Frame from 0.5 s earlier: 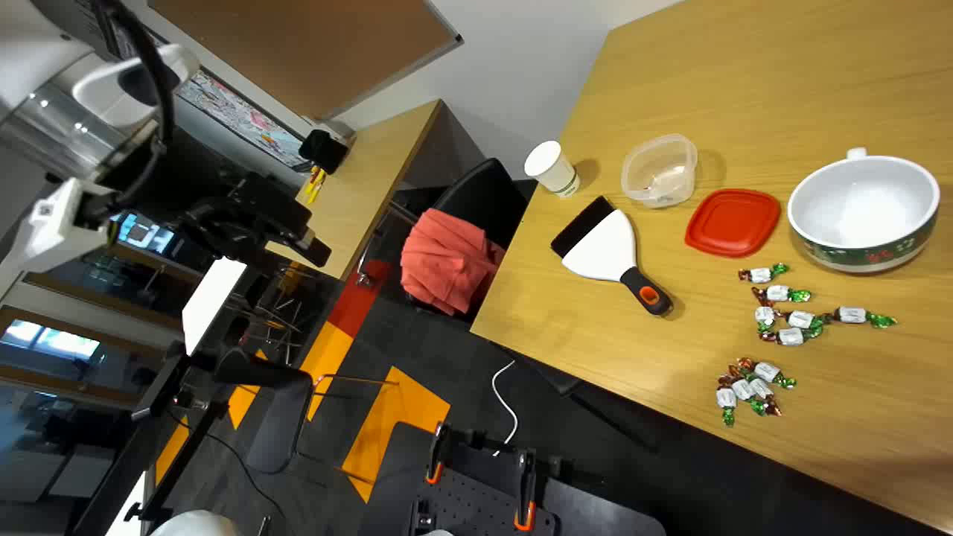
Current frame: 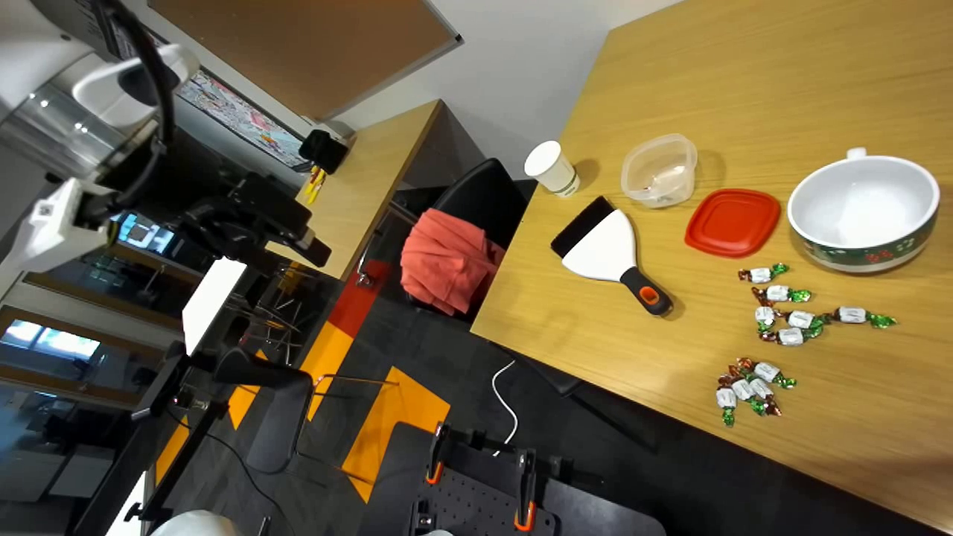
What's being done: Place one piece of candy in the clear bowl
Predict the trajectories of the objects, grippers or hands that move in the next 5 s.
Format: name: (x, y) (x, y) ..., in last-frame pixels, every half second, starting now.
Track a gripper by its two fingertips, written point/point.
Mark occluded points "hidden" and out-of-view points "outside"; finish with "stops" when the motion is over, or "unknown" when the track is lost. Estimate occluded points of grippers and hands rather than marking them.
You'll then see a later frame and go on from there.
gripper: (326, 255)/(278, 267) (326, 255)/(278, 267) (354, 247)/(306, 254) (451, 246)/(402, 238) (583, 301)/(528, 269) (627, 347)/(569, 299) (623, 348)/(566, 300) (669, 356)/(615, 302) (729, 369)/(679, 311) (792, 379)/(745, 325) (793, 372)/(759, 323)

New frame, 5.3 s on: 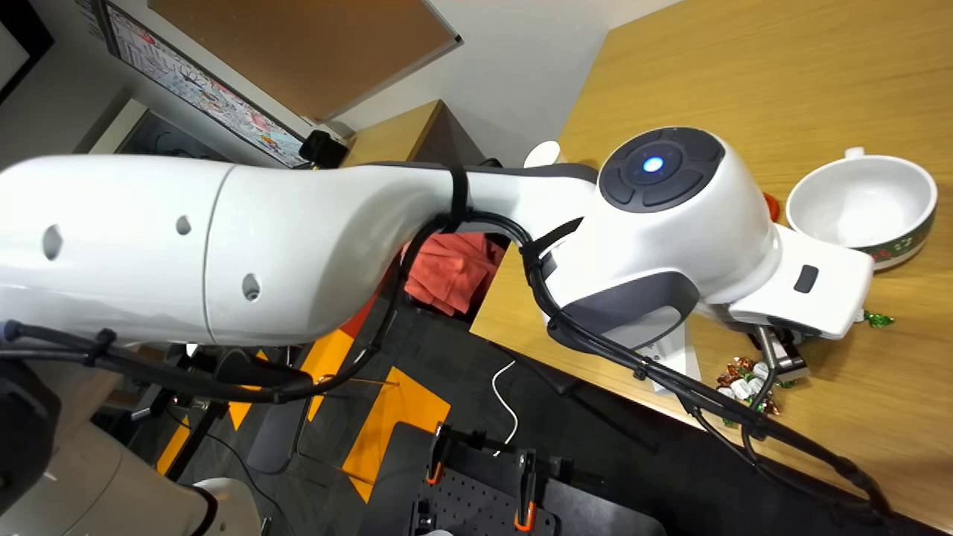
wrapped candy: hidden hidden hidden hidden hidden hidden hidden hidden (711, 217) (683, 178) (653, 138)
gripper: (791, 361)/(759, 310) (797, 360)/(767, 312) (796, 376)/(768, 329) (803, 373)/(775, 327) (807, 358)/(787, 325) (807, 348)/(797, 333) (786, 318)/(775, 302) (717, 233)/(706, 219) (712, 230)/(701, 216) (684, 173)/(672, 163) (657, 142)/(646, 136)

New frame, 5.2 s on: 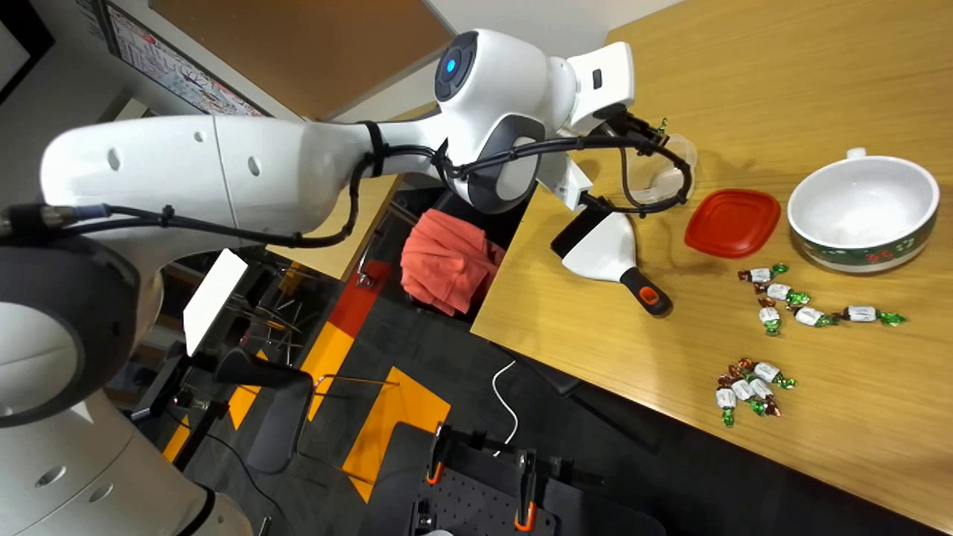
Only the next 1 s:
wrapped candy: (657, 136) (653, 148) (664, 176)
gripper: (663, 140)/(652, 135) (654, 153)/(644, 148) (655, 155)/(626, 141)

